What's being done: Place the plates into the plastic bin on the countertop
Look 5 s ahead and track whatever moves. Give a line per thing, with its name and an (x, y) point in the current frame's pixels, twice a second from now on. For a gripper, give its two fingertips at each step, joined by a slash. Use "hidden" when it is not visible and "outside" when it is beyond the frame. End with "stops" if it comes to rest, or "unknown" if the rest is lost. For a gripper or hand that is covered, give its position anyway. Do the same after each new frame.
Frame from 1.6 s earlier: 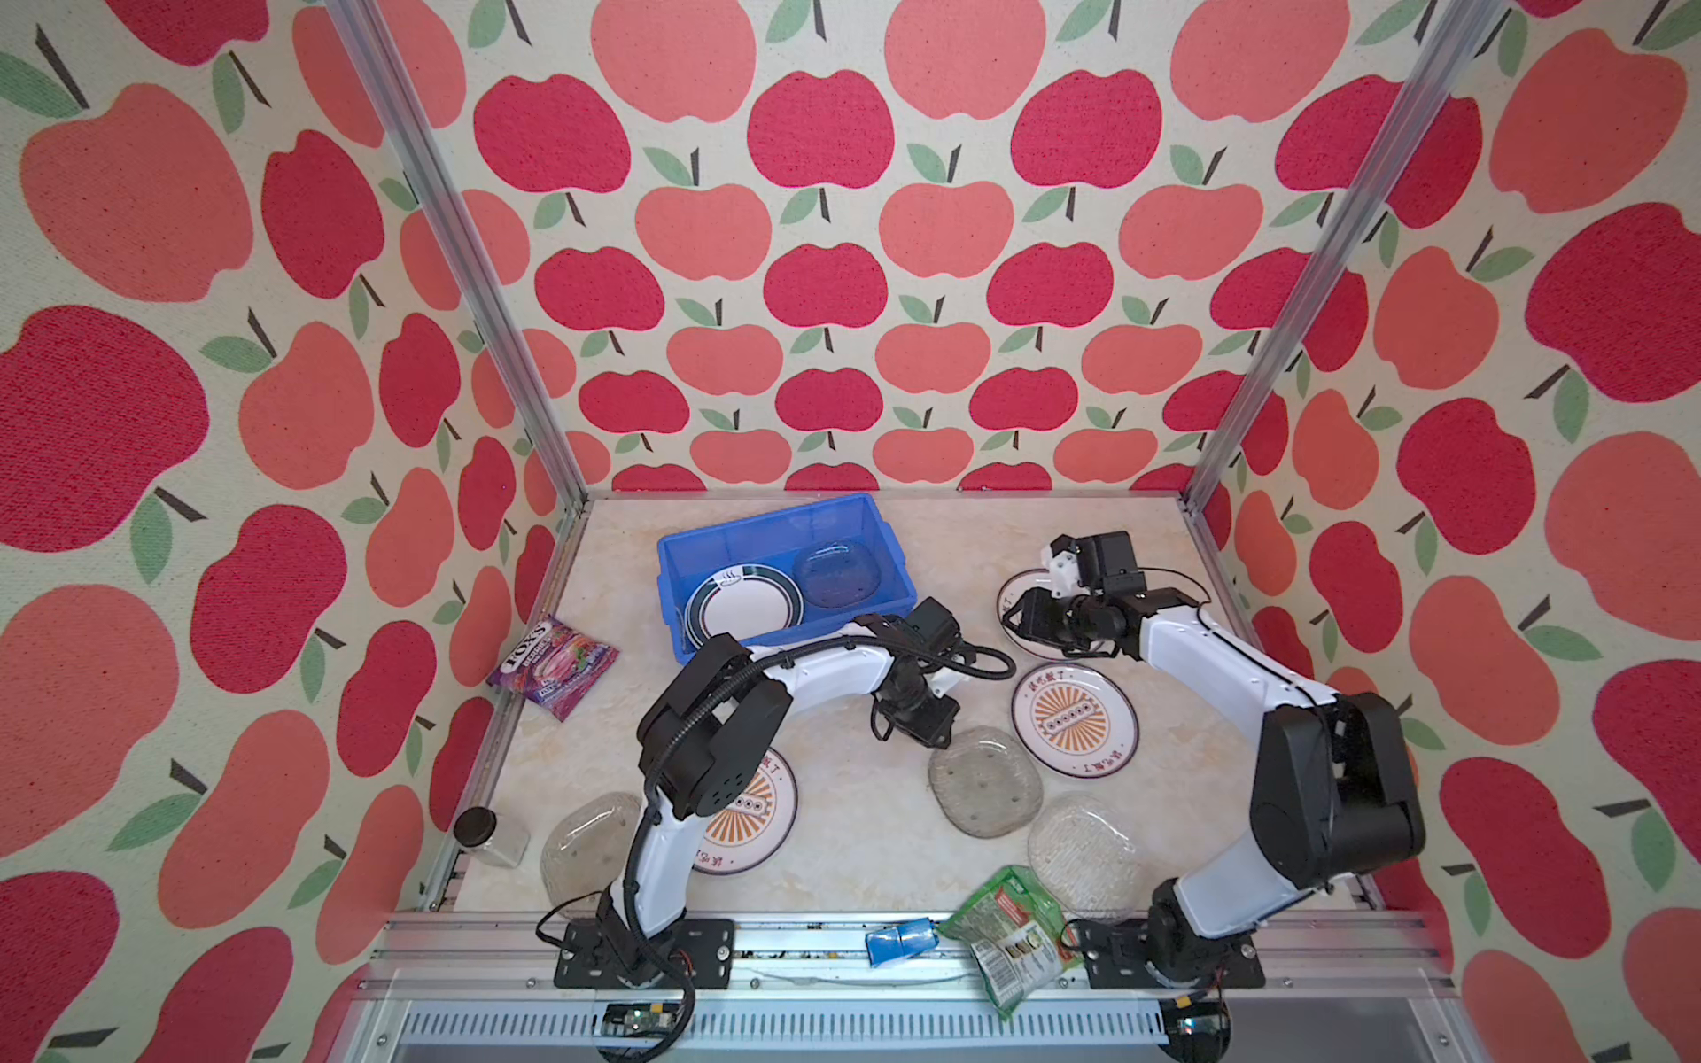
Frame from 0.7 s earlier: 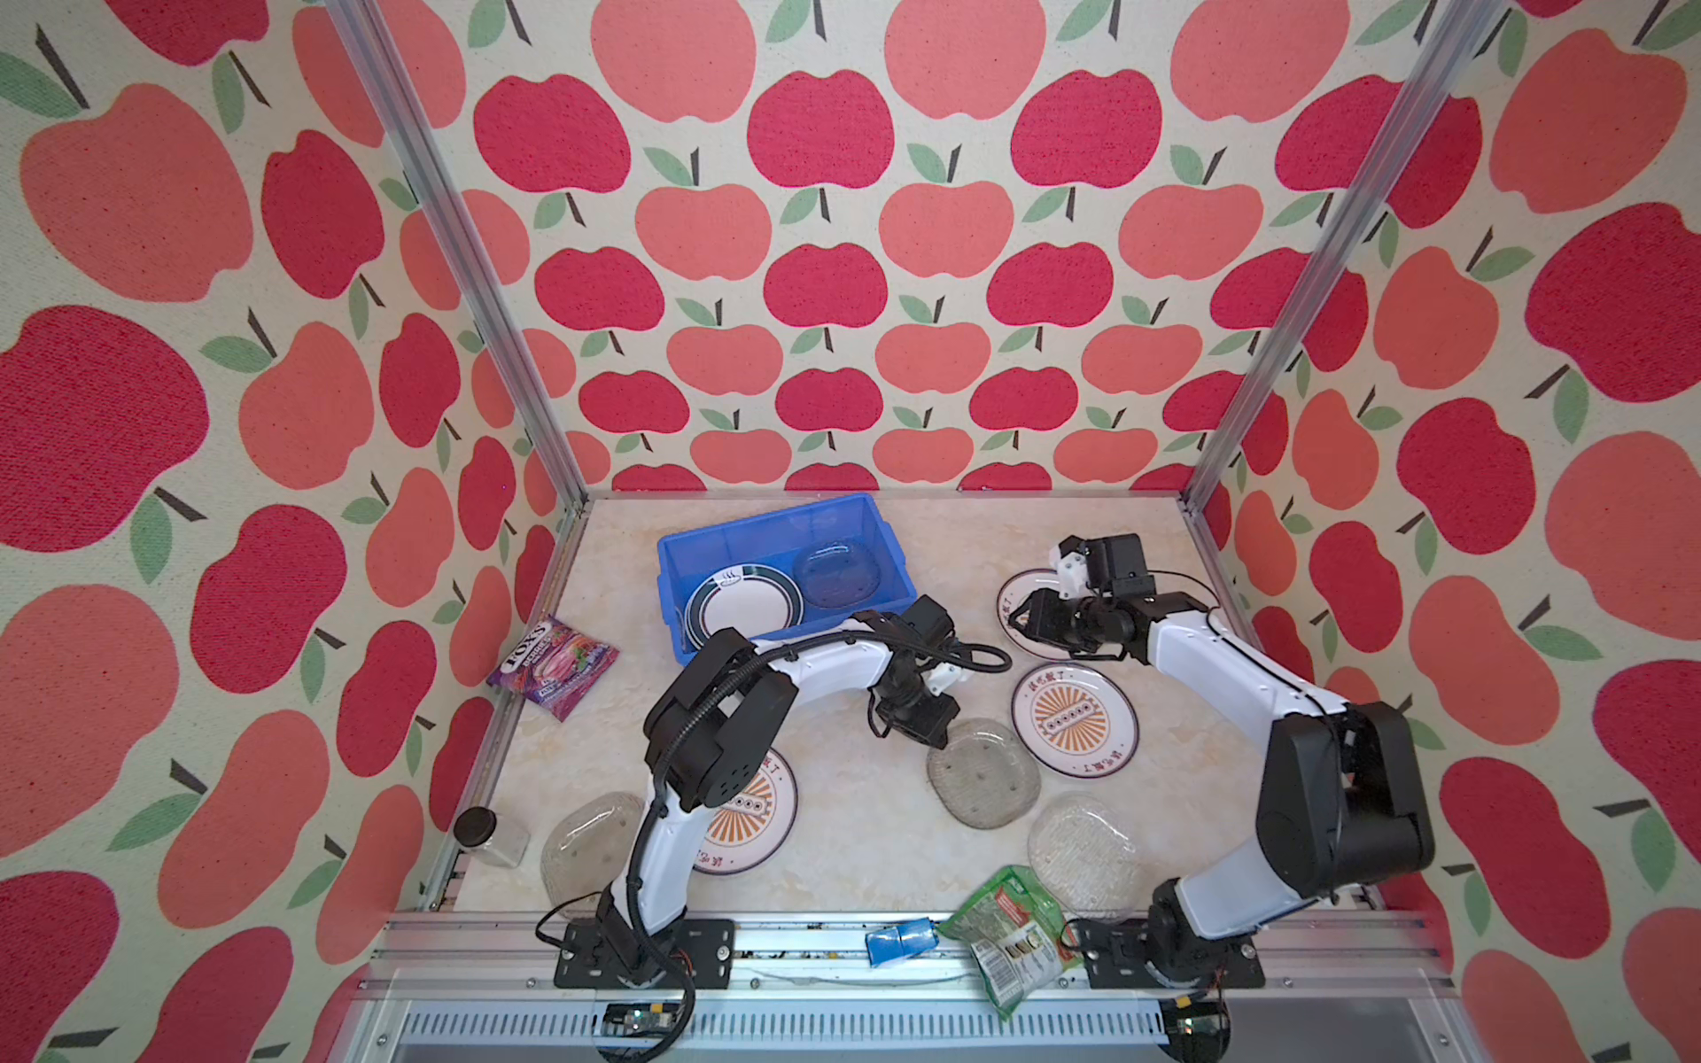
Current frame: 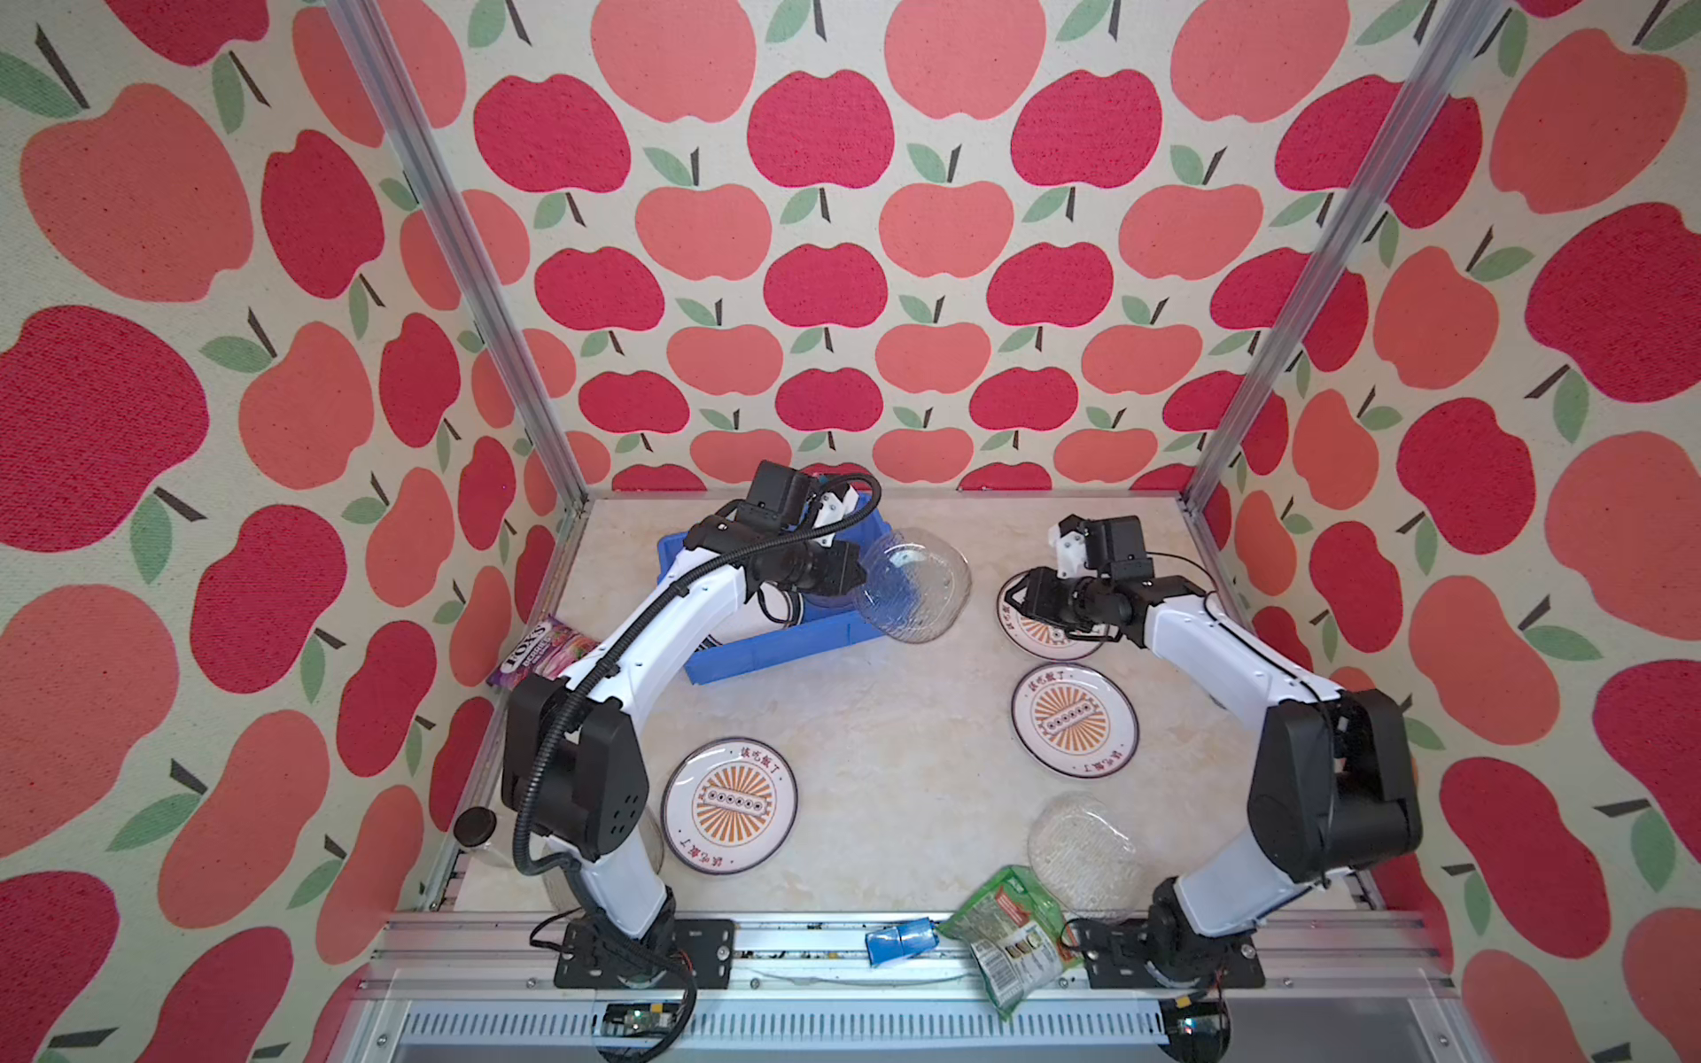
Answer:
smoky glass plate: (912, 585) (886, 579) (860, 574) (835, 569) stops
left gripper: (864, 579)/(866, 571) (842, 577)/(845, 568) (820, 574)/(824, 564) (797, 571)/(803, 561) (809, 565)/(814, 552) (821, 549)/(825, 527) (817, 545)/(820, 523) (811, 569)/(816, 553) (811, 549)/(813, 525) (793, 564)/(787, 533) (755, 586)/(747, 551)
right gripper: (1007, 593)/(1015, 611) (1002, 588)/(1011, 606) (997, 584)/(1006, 601) (991, 579)/(1002, 595) (986, 579)/(996, 595) (967, 580)/(978, 595) (943, 587)/(953, 603) (941, 585)/(952, 601) (914, 605)/(926, 621) (846, 687)/(859, 700) (809, 726)/(821, 739)

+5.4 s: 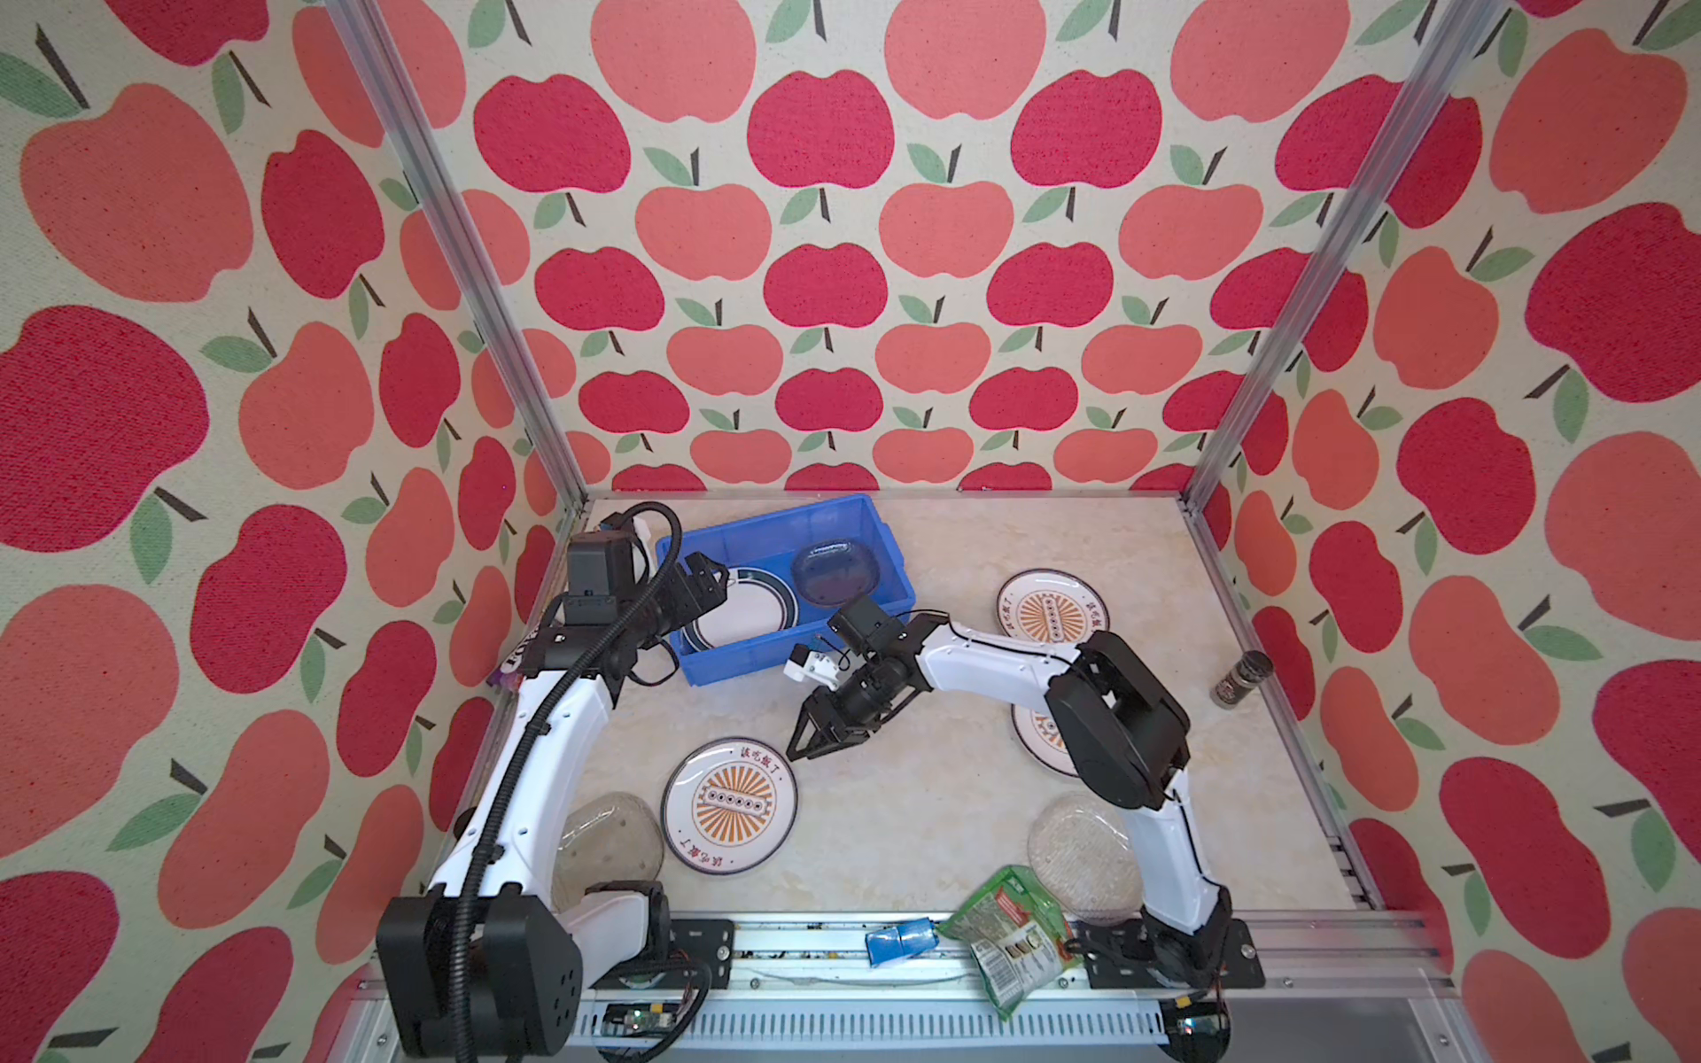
white plate with orange sunburst: (728, 805) (728, 805) (728, 805) (728, 805) (728, 805) (757, 757) (775, 624) (751, 532) (741, 555) (742, 585) (743, 597)
left gripper: (726, 598)/(718, 561) (723, 604)/(715, 567) (723, 610)/(715, 573) (721, 615)/(713, 578) (718, 621)/(710, 584) (714, 612)/(705, 574) (699, 591)/(687, 552) (682, 586)/(667, 550) stops
right gripper: (787, 747)/(797, 760) (783, 762)/(792, 774) (779, 771)/(787, 780) (775, 772)/(782, 780) (778, 771)/(784, 776) (807, 725)/(812, 732) (827, 605)/(832, 613) (800, 529)/(803, 537) (789, 552)/(792, 560) (788, 577)/(791, 585) (783, 590)/(789, 599)

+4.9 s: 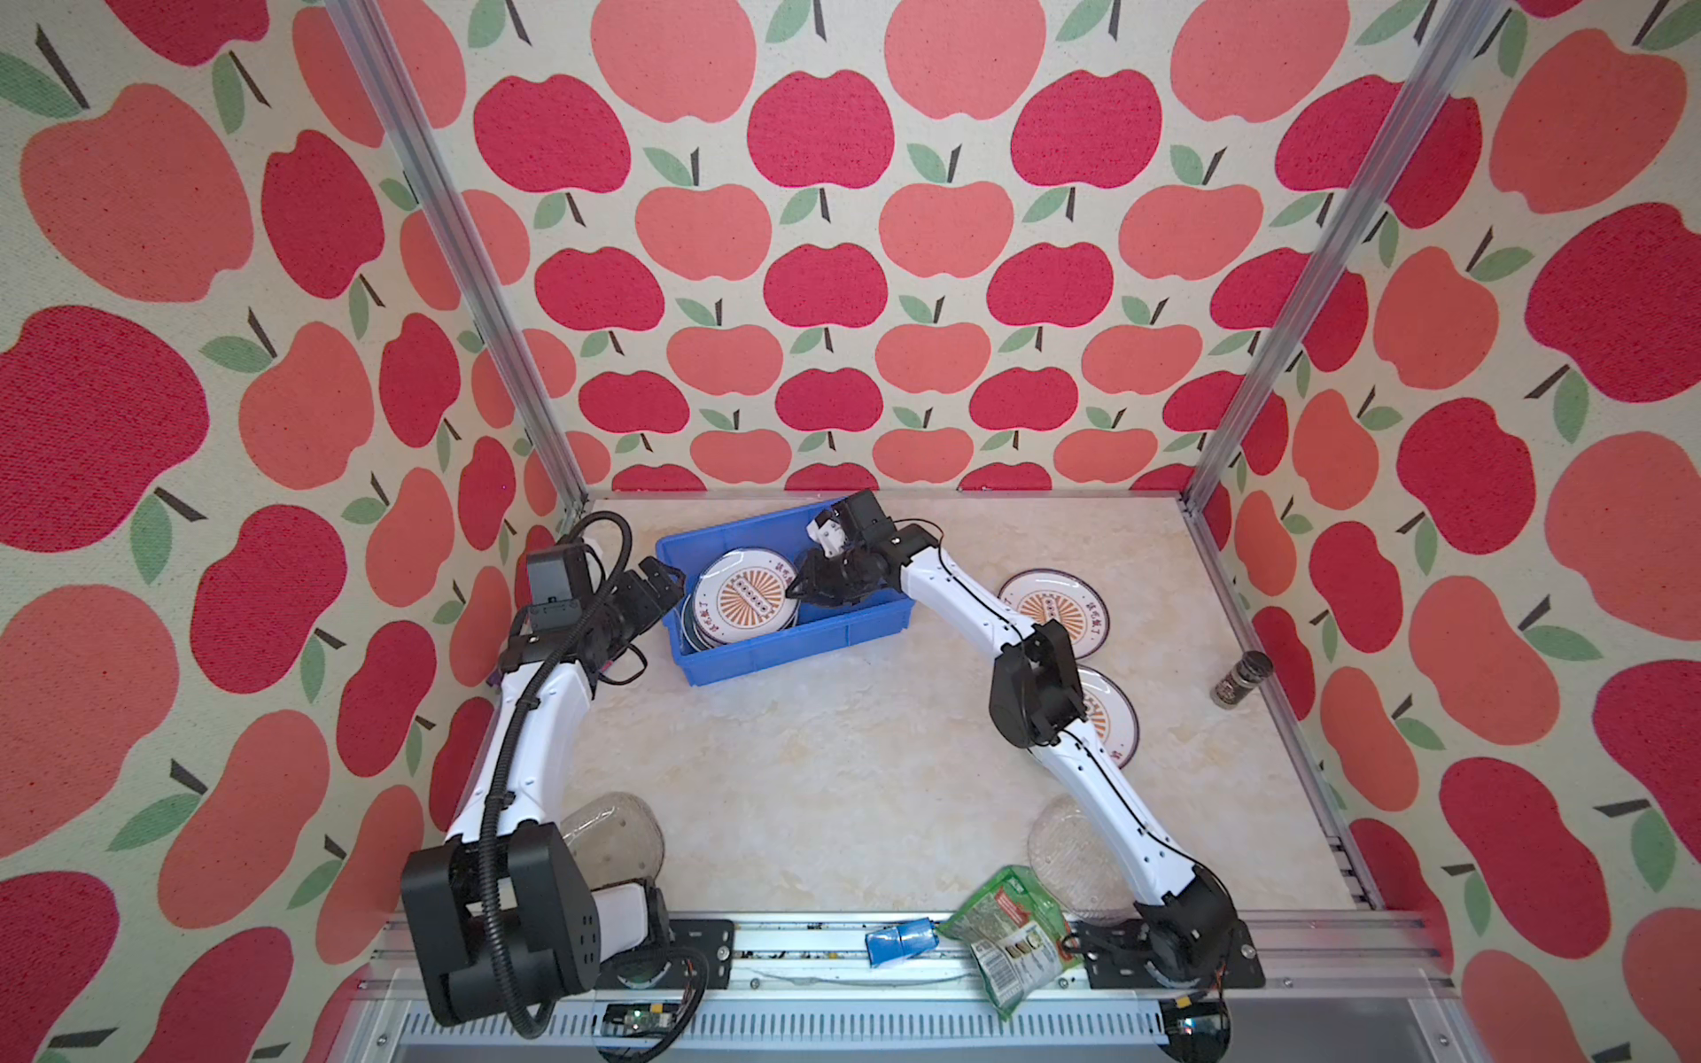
smoky glass plate: (601, 850) (601, 850) (601, 850) (601, 850) (601, 850) (601, 850) (601, 850) (601, 850) (603, 849) (622, 836) (675, 778)
left gripper: (683, 595)/(667, 561) (686, 598)/(670, 563) (686, 598)/(670, 563) (683, 640)/(670, 601) (663, 647)/(657, 608) (657, 648)/(654, 611) (657, 650)/(655, 612) (659, 660)/(659, 621) (662, 670)/(662, 630) (662, 670)/(662, 630) (664, 656)/(664, 617)
right gripper: (784, 587)/(789, 595) (779, 602)/(789, 613) (786, 559)/(794, 574) (754, 630)/(765, 646) (689, 725)/(699, 739) (650, 784)/(662, 798) (649, 809)/(659, 822) (650, 821)/(661, 831) (649, 836)/(656, 841) (668, 825)/(675, 830) (720, 766)/(727, 772)

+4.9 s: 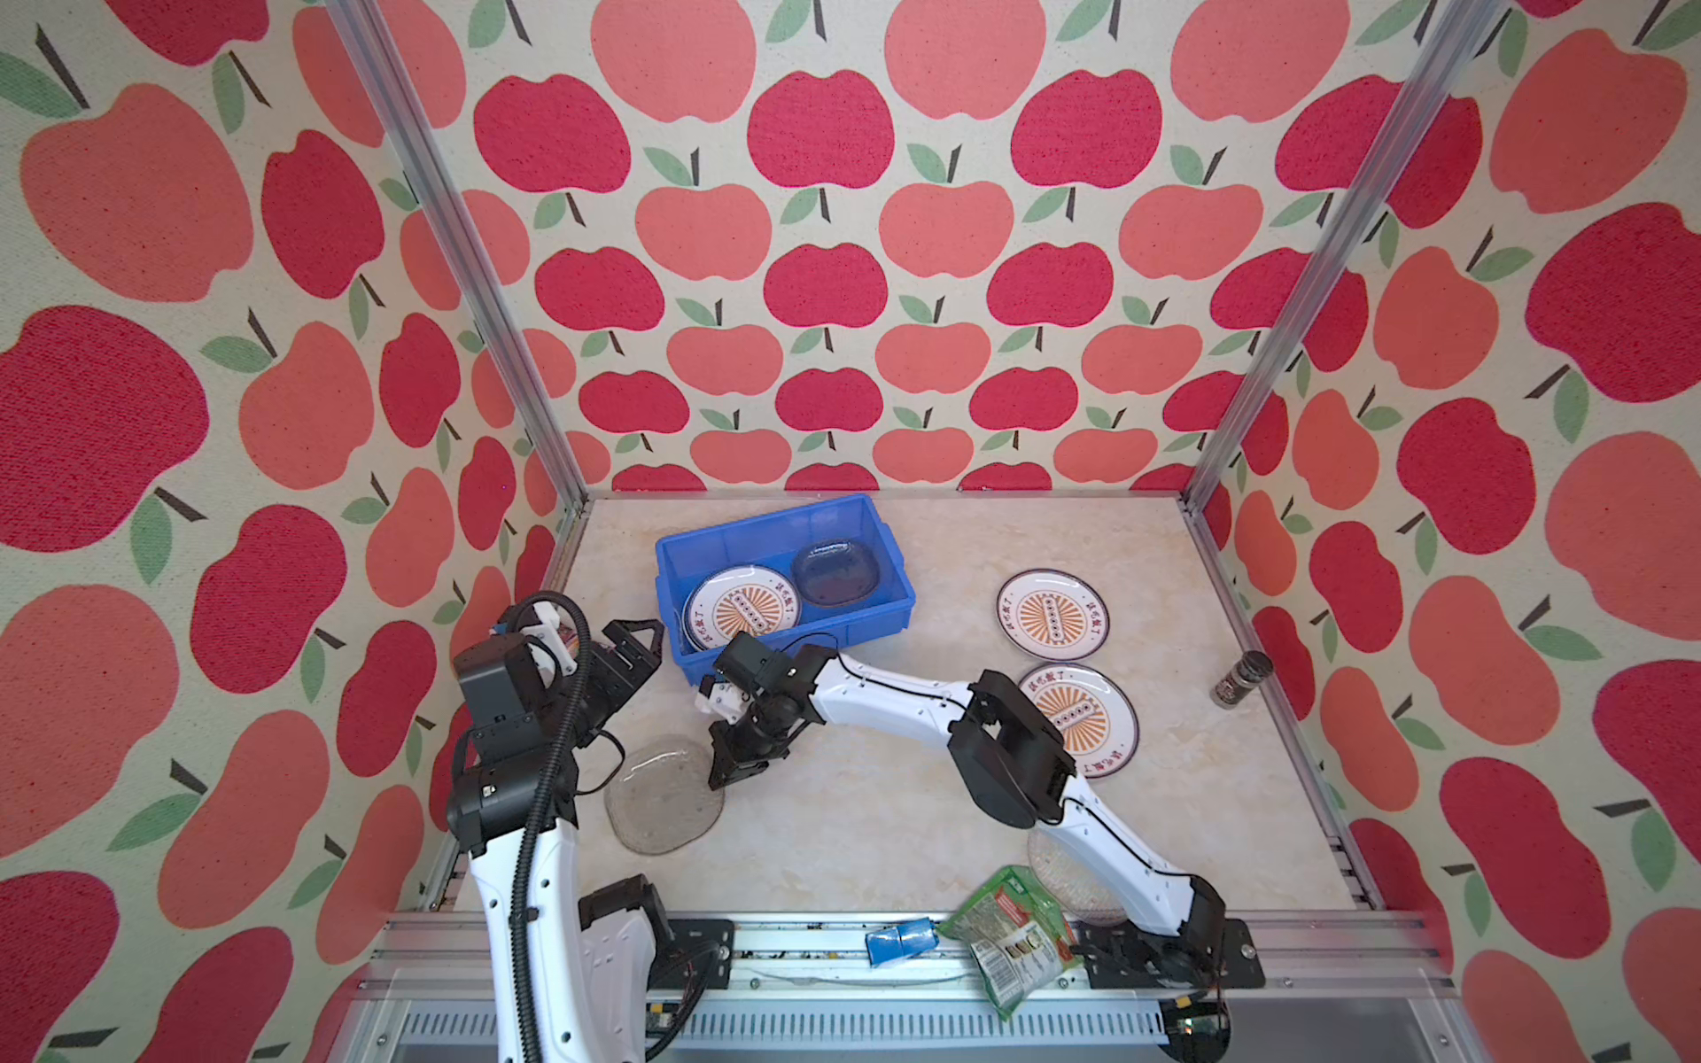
smoky glass plate: (664, 795) (741, 673) (817, 551) (828, 526) (829, 522) (837, 536) (838, 551) (835, 564) (835, 568) hidden (835, 569)
left gripper: (659, 662)/(659, 622) (693, 619)/(692, 584) (727, 577)/(724, 547) (766, 544)/(763, 519) (789, 530)/(788, 516) (801, 536)/(801, 524) (805, 548)/(807, 537) (805, 559)/(810, 547) (820, 542)/(821, 520) (911, 567)/(914, 534) (984, 659)/(990, 631)
right gripper: (710, 781)/(718, 787) (783, 669)/(790, 675) (857, 557)/(863, 564) (868, 536)/(873, 544) (866, 533)/(872, 541) (897, 524)/(906, 538) (916, 519)/(927, 535) (922, 520)/(933, 536) (924, 519)/(935, 535) (1003, 557)/(1014, 577) (1051, 607)/(1062, 628)

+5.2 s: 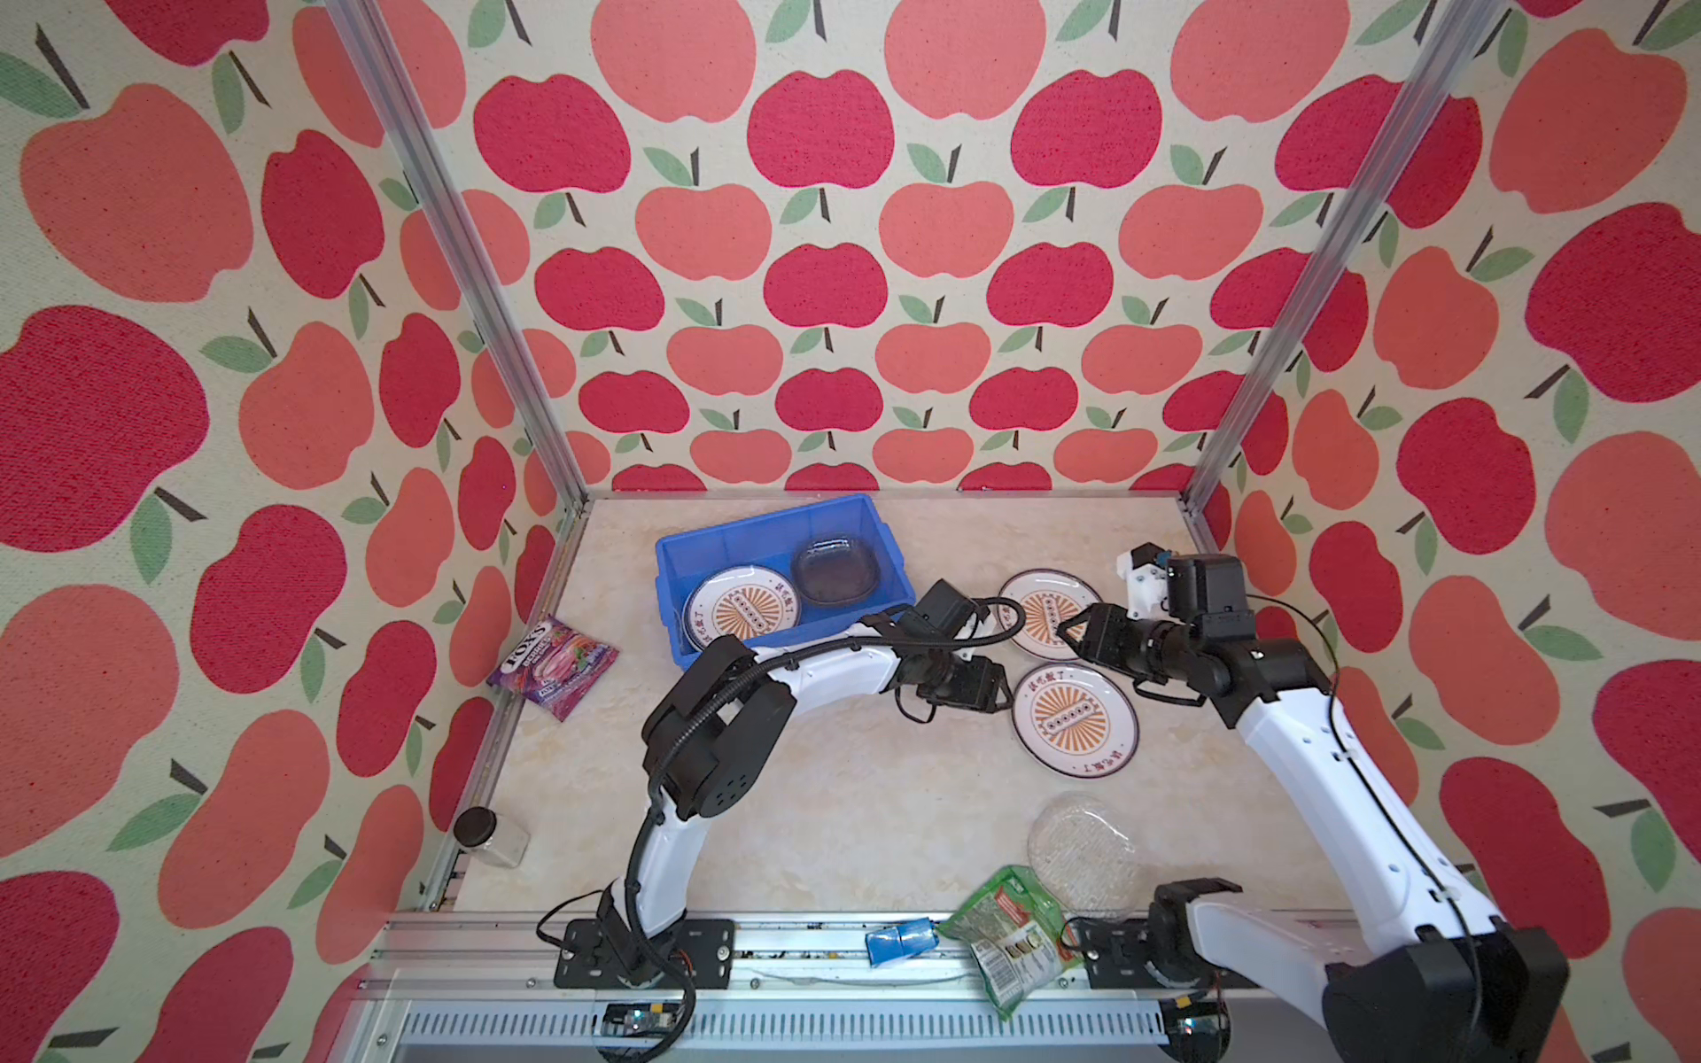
white plate with orange sunburst: (1074, 720) (1074, 720) (1074, 720) (1074, 720) (1068, 718) (1031, 690) (954, 619) (905, 606) (886, 604) (840, 593) (787, 579)
left gripper: (1005, 710)/(1010, 688) (1023, 707)/(1026, 694) (1034, 702)/(1034, 691) (1029, 699)/(1029, 691) (1020, 696)/(1020, 688) (977, 669)/(979, 661) (895, 612)/(895, 602) (847, 606)/(847, 598) (828, 608)/(828, 598) (785, 615)/(783, 597) (737, 624)/(732, 596)
right gripper: (1058, 627)/(1068, 648) (1055, 638)/(1066, 659) (1058, 638)/(1068, 659) (1058, 640)/(1068, 662) (1063, 636)/(1073, 657) (1069, 614)/(1080, 636) (1046, 594)/(1056, 615) (982, 588)/(989, 606) (945, 581)/(951, 593) (890, 569)/(896, 579) (831, 557)/(836, 566)

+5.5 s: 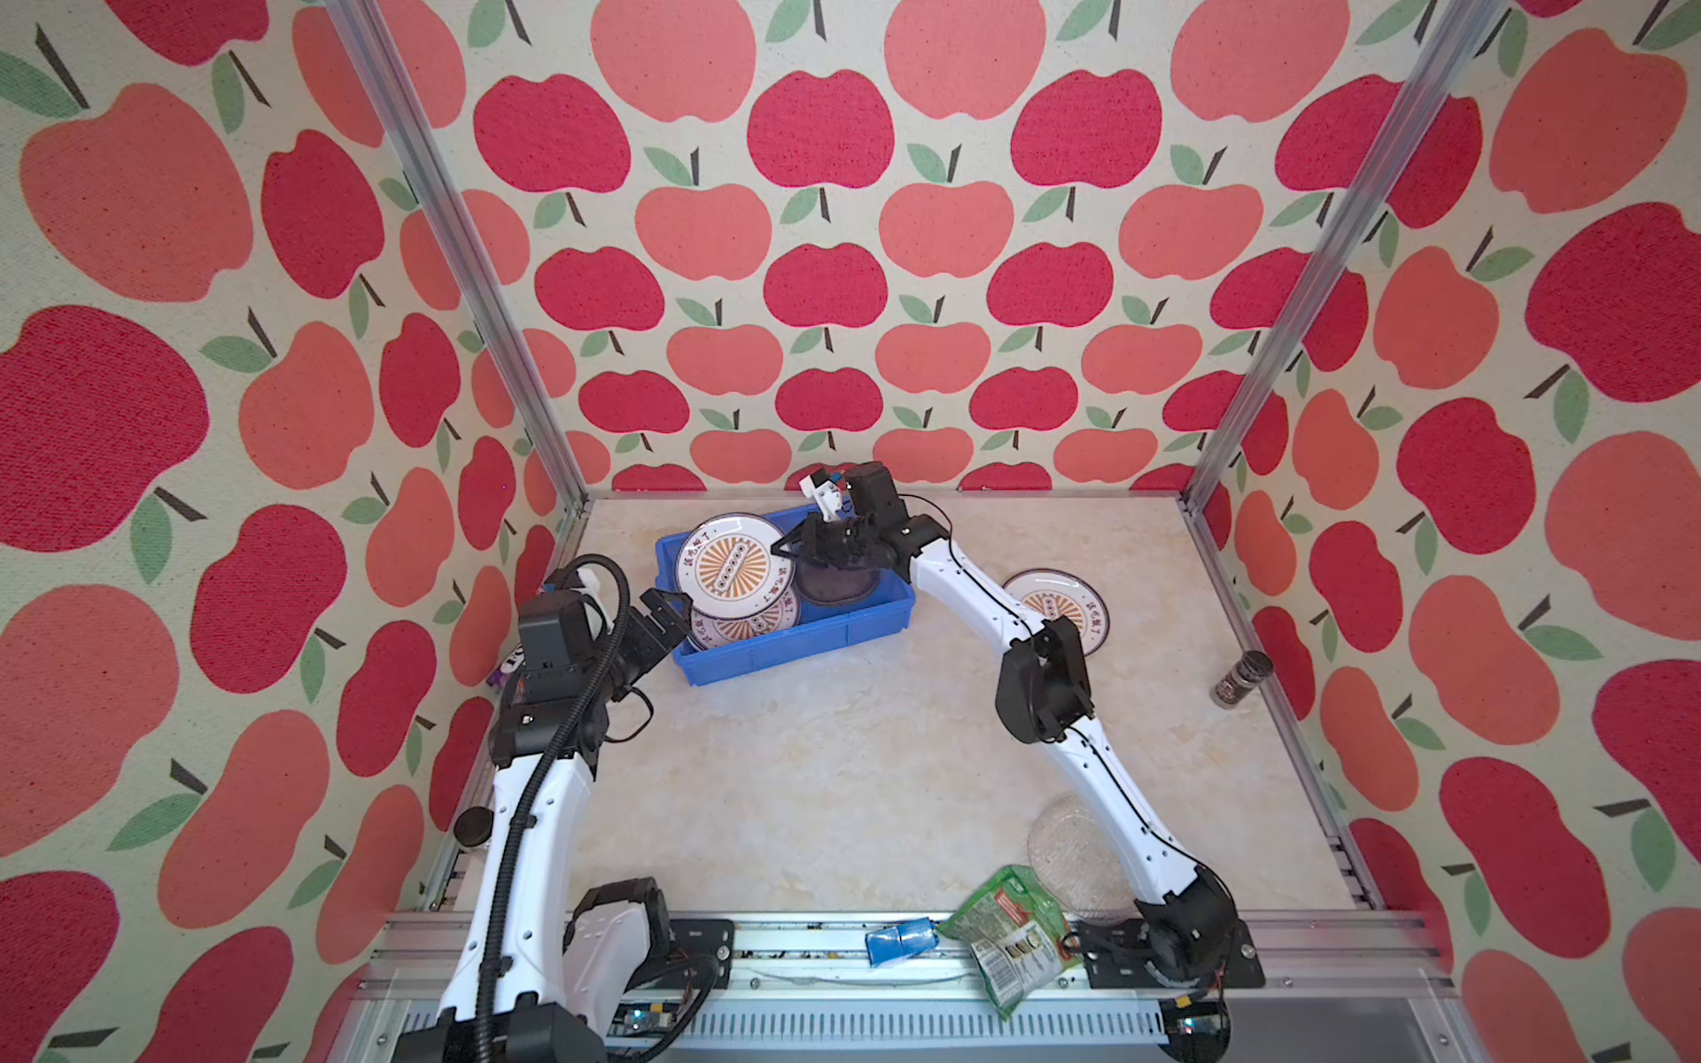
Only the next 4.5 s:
white plate with orange sunburst: (734, 566) (740, 587) (742, 597) (746, 601) (745, 603) hidden (744, 603) stops
left gripper: (688, 632)/(680, 595) (683, 635)/(672, 599) (687, 635)/(676, 601) (702, 634)/(694, 599) (737, 630)/(736, 594) (853, 636)/(857, 602) (976, 712)/(987, 678) (1051, 791)/(1064, 760) (1046, 812)/(1057, 789) (1048, 823)/(1057, 805)
right gripper: (771, 545)/(776, 553) (773, 563)/(778, 571) (773, 573)/(780, 584) (786, 573)/(795, 587) (798, 565)/(808, 581) (918, 518)/(928, 539) (1022, 622)/(1033, 644) (1092, 668)/(1103, 692) stops

